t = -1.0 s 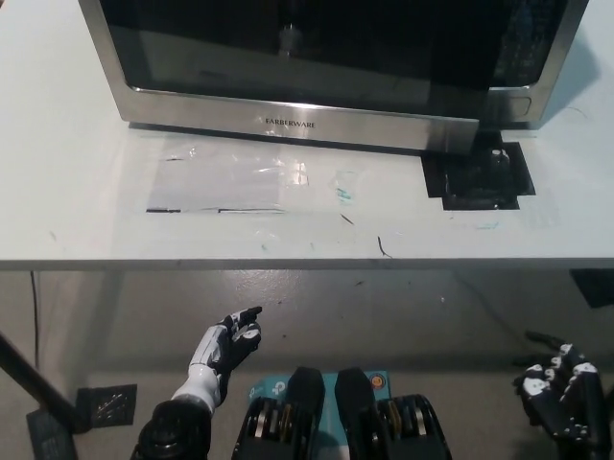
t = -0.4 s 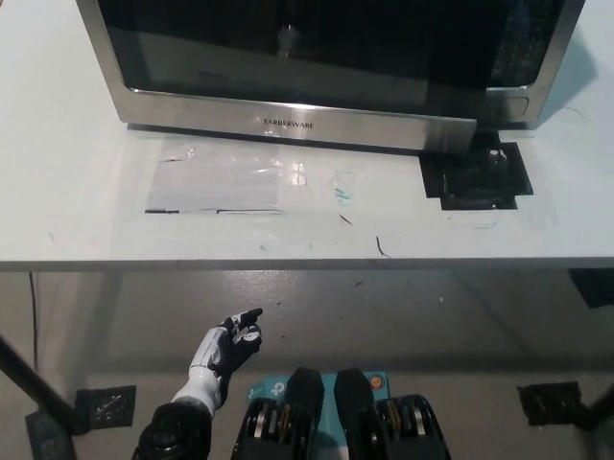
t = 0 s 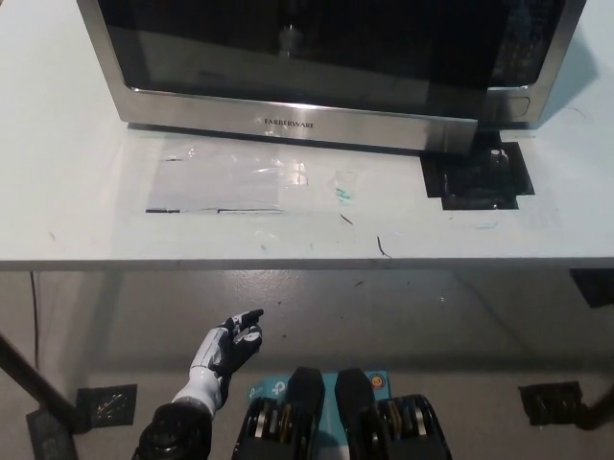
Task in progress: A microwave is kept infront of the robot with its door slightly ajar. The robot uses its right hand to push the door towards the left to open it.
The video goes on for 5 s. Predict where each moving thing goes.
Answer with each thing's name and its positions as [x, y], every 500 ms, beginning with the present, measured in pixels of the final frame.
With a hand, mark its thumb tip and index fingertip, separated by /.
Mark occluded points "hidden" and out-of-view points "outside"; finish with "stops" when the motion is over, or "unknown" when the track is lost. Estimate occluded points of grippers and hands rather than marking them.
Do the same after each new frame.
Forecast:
microwave door with dark glass and steel trim: [296, 63] [296, 63] [296, 63] [289, 64] [282, 72] [279, 100] [243, 135] [170, 177] [95, 206] [64, 219] [53, 220]
left robot hand: [259, 331]/[264, 311] [262, 332]/[268, 312] [265, 332]/[270, 312] [266, 332]/[271, 313] [267, 330]/[271, 310] [266, 327]/[271, 308] [266, 326]/[272, 308] [267, 327]/[275, 311] [269, 327]/[276, 310] [270, 322]/[277, 306] [269, 320]/[274, 304]
right robot hand: outside outside [574, 58]/[568, 29] [522, 54]/[536, 27] [495, 74]/[517, 49] [462, 147]/[476, 116] [410, 242]/[403, 202] [380, 295]/[361, 258] [481, 325]/[471, 284] [513, 364]/[509, 329] [518, 369]/[515, 336]

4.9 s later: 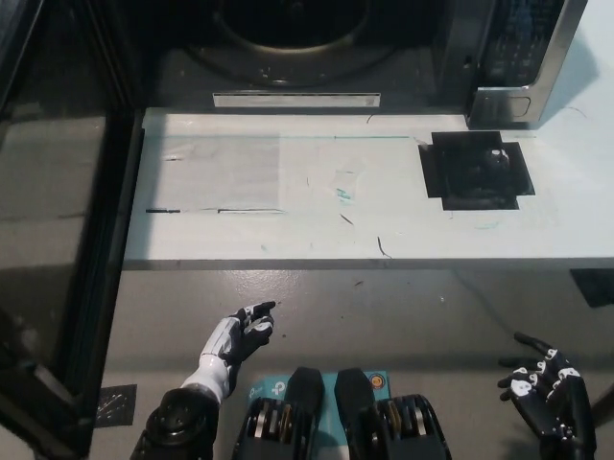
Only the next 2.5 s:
left robot hand: [270, 319]/[275, 304] [265, 325]/[269, 306] [266, 351]/[270, 331] [267, 355]/[273, 335] stops
right robot hand: [517, 368]/[514, 335] [522, 375]/[519, 343] [527, 398]/[523, 368] [527, 403]/[523, 373] stops

